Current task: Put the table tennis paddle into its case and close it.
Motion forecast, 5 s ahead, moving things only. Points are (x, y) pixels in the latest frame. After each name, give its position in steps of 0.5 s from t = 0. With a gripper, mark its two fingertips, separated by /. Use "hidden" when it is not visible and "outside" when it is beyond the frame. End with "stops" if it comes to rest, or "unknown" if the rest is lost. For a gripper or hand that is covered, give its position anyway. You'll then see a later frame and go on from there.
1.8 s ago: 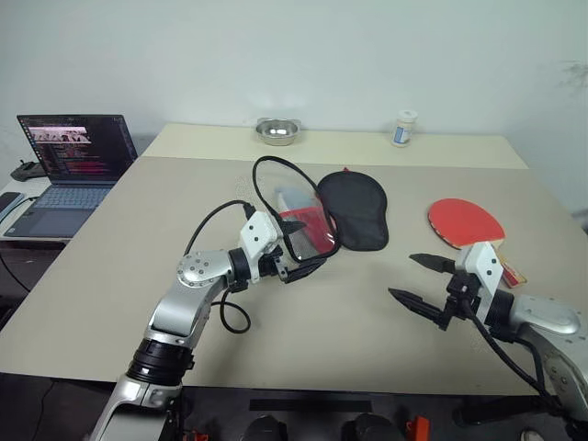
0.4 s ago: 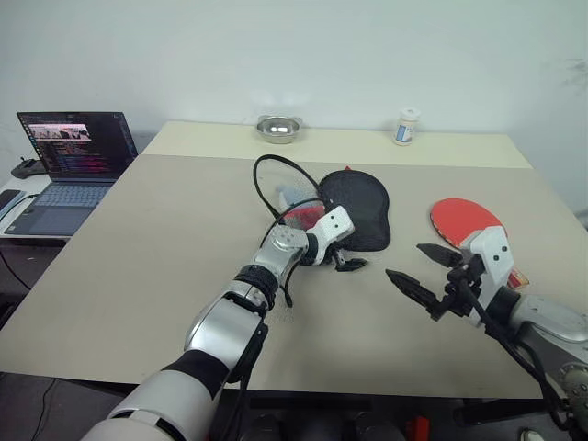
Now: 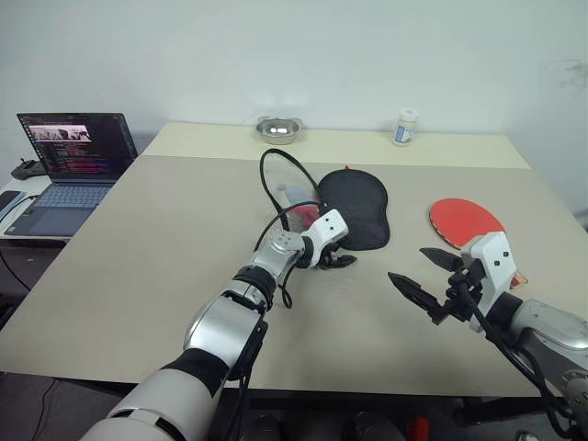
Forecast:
red and black paddle case: (326, 207) (328, 209) (342, 229) (342, 229) (342, 230) (339, 234) (336, 241) (340, 247) (354, 248) stops
blue and white plush zipper charm: (293, 201) (293, 201) (299, 201) stops
left gripper: (344, 244)/(357, 258) (349, 248)/(353, 253) (345, 271)/(349, 277) (329, 255)/(335, 272) (313, 239)/(322, 268) (301, 243)/(310, 277) (301, 251)/(307, 286) (303, 258)/(305, 295) (306, 261)/(307, 298) (317, 253)/(320, 291) (330, 241)/(334, 277)
right gripper: (419, 249)/(388, 273) (428, 248)/(395, 271) (438, 255)/(405, 279) (427, 249)/(396, 265) (417, 243)/(388, 250) (401, 254)/(379, 258) (389, 265)/(374, 267) (390, 270)/(382, 272) (411, 264)/(406, 267) (466, 251)/(444, 258) (511, 245)/(481, 247)

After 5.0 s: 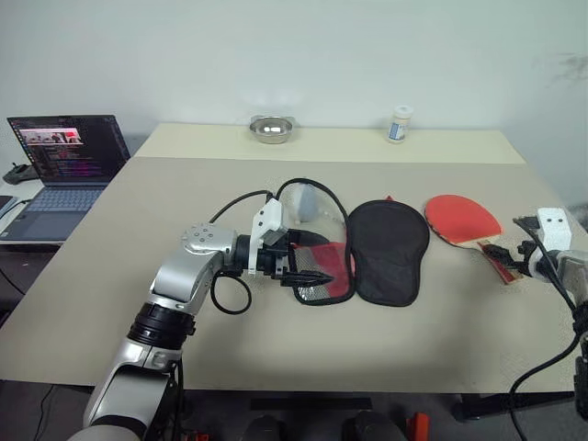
red table tennis paddle: (468, 227) (464, 226) (459, 210) (441, 183) (388, 225) (386, 230) (382, 233) stops
red and black paddle case: (352, 247) (349, 246) (343, 245) (338, 244) (346, 245) (342, 245) (342, 245) (342, 245) (343, 245) (347, 245) (382, 246)
blue and white plush zipper charm: (302, 203) (300, 203) (293, 203) (288, 202) (298, 201) (295, 201) (295, 201) (295, 201) (296, 201) (300, 200) hidden
left gripper: (330, 241)/(334, 277) (328, 241)/(333, 277) (322, 240)/(326, 276) (308, 236)/(313, 272) (300, 234)/(306, 269) (302, 232)/(308, 267) (302, 232)/(308, 267) (297, 236)/(303, 271) (276, 247)/(281, 272) (275, 260)/(276, 264) (409, 203)/(410, 207)
right gripper: (511, 245)/(481, 247) (491, 247)/(467, 254) (480, 233)/(461, 238) (457, 212)/(442, 215) (401, 247)/(388, 252) (397, 255)/(383, 258) (395, 258)/(380, 262) (393, 250)/(372, 253) (408, 239)/(379, 252) (446, 254)/(420, 287) (450, 260)/(425, 293)

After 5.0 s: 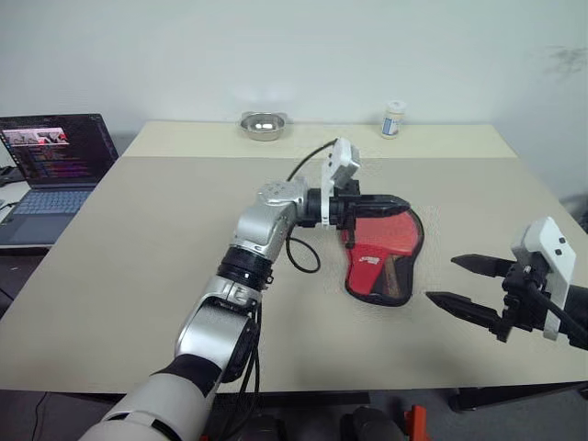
red table tennis paddle: (385, 236) (385, 236) (383, 236) (377, 236) (340, 241) (325, 255) (336, 271) (345, 285) stops
red and black paddle case: (382, 246) (381, 246) (380, 246) (376, 245) (338, 250) (323, 265) (335, 284) (345, 299) (350, 301) stops
blue and white plush zipper charm: hidden (298, 199) (298, 199) (294, 200) (280, 200) (269, 209) (265, 226) (262, 239) stops
left gripper: (409, 203)/(410, 207) (334, 228)/(335, 232) (326, 231)/(327, 235) (316, 234)/(317, 238) (301, 254)/(302, 258) (294, 271)/(294, 275) (293, 279)/(294, 283) (293, 286)/(293, 289) (295, 286)/(295, 289) (292, 272)/(294, 284) (282, 248)/(290, 271)
right gripper: (450, 260)/(425, 293) (449, 244)/(418, 255) (431, 255)/(400, 259) (404, 259)/(389, 261) (353, 263)/(348, 266) (338, 277)/(334, 280) (356, 295)/(352, 299) (372, 310)/(368, 313) (377, 312)/(373, 316) (357, 279)/(344, 293) (340, 255)/(319, 279)

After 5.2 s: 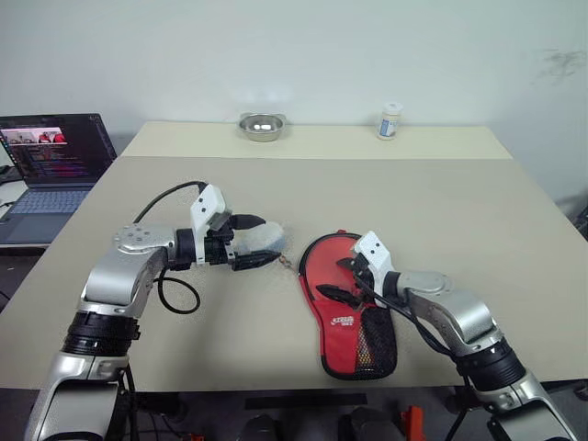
blue and white plush zipper charm: (263, 240) (263, 241) (271, 241) (296, 217) hidden hidden (402, 245) stops
left gripper: (266, 220)/(281, 254) (265, 227)/(280, 252) (272, 234)/(280, 245) (296, 213)/(302, 220) (337, 206)/(341, 214) (389, 218)/(390, 225) (402, 248)/(407, 257) (409, 238)/(421, 247) (346, 178)/(362, 209) (355, 238)/(365, 273) (356, 253)/(364, 287)
right gripper: (335, 262)/(315, 287) (330, 259)/(309, 288) (332, 260)/(310, 289) (338, 268)/(316, 296) (339, 273)/(318, 301) (339, 277)/(317, 305) (338, 277)/(316, 305) (337, 277)/(315, 305) (344, 279)/(319, 307) (411, 243)/(382, 268) (399, 233)/(374, 251)

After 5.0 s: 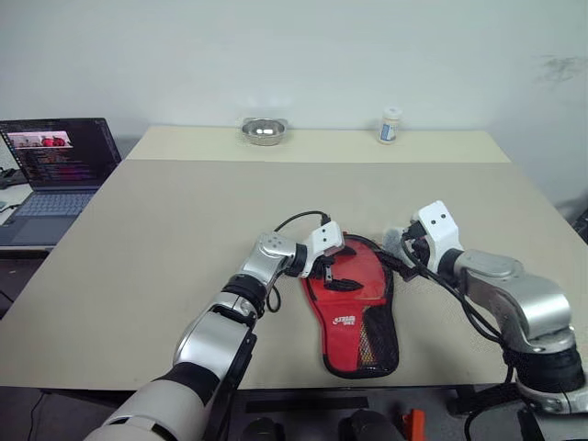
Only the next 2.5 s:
red table tennis paddle: (350, 289) (353, 290) (357, 291) (359, 293) (362, 295) (366, 297)
red and black paddle case: (352, 303) (355, 305) (359, 307) (362, 308) (365, 311) (367, 313)
blue and white plush zipper charm: (401, 247) (411, 252) (420, 256) (434, 302) (440, 359) (447, 416)
left gripper: (356, 253)/(364, 287) (360, 254)/(368, 288) (363, 256)/(372, 290) (367, 260)/(376, 293) (369, 263)/(378, 297) (371, 267)/(380, 300)
right gripper: (399, 233)/(374, 251) (408, 240)/(390, 256) (417, 246)/(407, 261) (433, 293)/(426, 308) (443, 351)/(436, 367) (453, 408)/(447, 425)

